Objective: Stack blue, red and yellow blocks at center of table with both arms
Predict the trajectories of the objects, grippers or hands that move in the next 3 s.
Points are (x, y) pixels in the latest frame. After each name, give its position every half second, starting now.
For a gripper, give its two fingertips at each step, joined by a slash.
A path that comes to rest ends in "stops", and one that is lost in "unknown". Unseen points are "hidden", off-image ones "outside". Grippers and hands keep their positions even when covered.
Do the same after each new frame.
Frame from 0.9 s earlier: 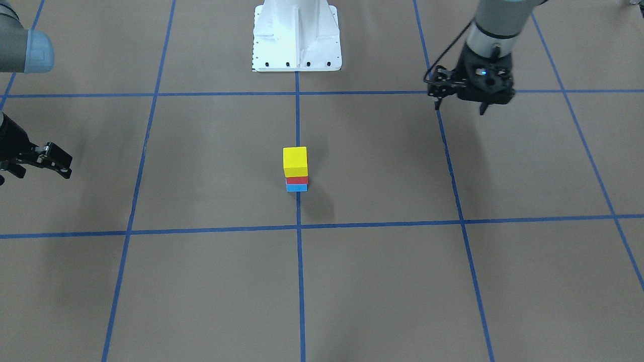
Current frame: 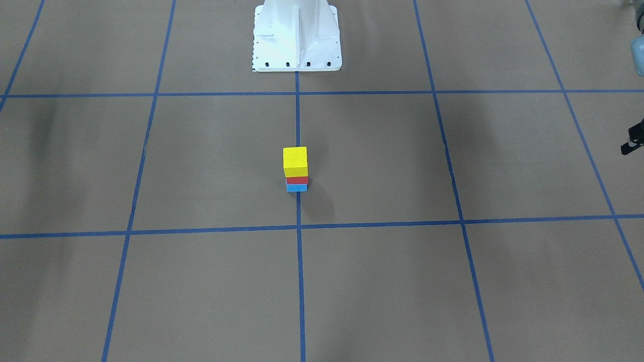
robot's left gripper: outside/(625, 150) outside/(643, 152) outside outside outside/(639, 112) stops

